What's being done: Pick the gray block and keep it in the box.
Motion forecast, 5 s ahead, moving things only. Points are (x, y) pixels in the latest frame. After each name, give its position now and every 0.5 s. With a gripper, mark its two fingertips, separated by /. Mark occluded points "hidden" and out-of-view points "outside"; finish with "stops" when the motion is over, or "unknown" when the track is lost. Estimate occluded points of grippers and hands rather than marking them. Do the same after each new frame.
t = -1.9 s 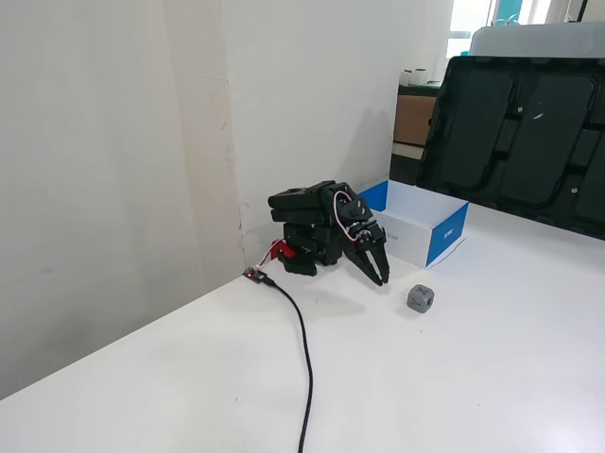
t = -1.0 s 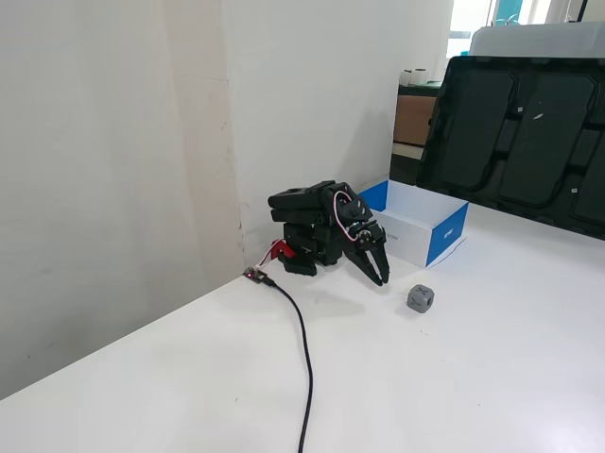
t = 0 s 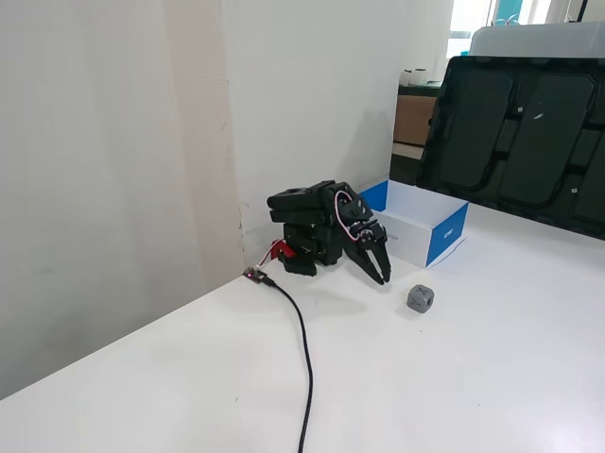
gripper: (385, 283)/(385, 283) (385, 283)/(385, 283) (384, 283)/(384, 283) (391, 273)/(391, 273) (394, 269)/(394, 269) (398, 271)/(398, 271) (405, 273)/(422, 276) (409, 283)/(432, 288) (411, 292)/(435, 300) (413, 296)/(435, 303) (416, 298)/(428, 302)

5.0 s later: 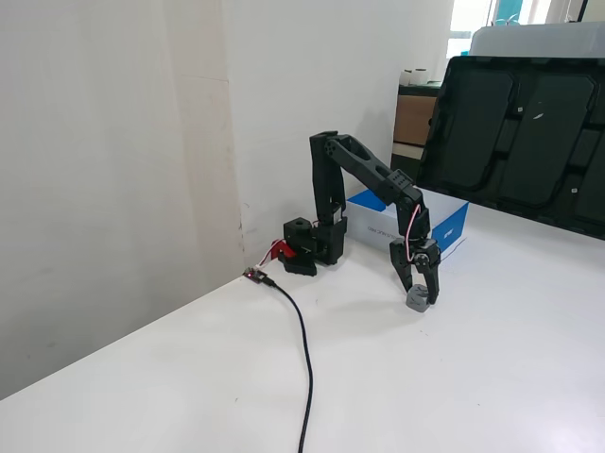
gray block: (419, 298) (420, 293) (440, 251) (459, 211) (441, 191) (425, 180) (418, 181) hidden hidden hidden hidden
gripper: (416, 298)/(428, 302) (417, 293)/(429, 296) (436, 254)/(449, 252) (454, 217)/(467, 212) (436, 195)/(447, 190) (414, 187)/(423, 181) (409, 187)/(421, 177) (412, 197)/(412, 197) (424, 214)/(424, 214) (427, 237)/(427, 237) (412, 261)/(412, 261)

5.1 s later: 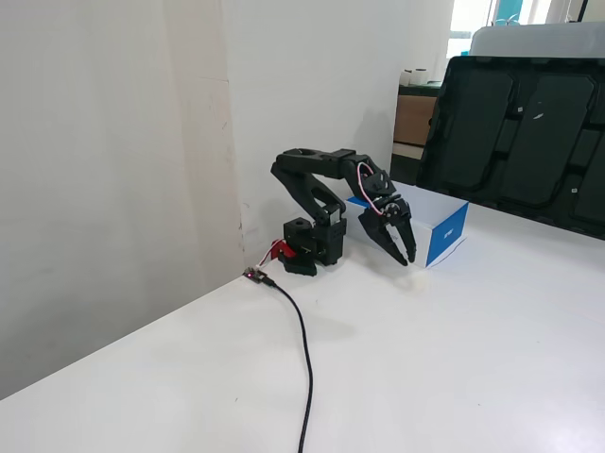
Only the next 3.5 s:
gripper: (409, 264)/(409, 264) (400, 266)/(400, 266) (394, 272)/(394, 272) (387, 279)/(387, 279) (382, 285)/(382, 285) stops

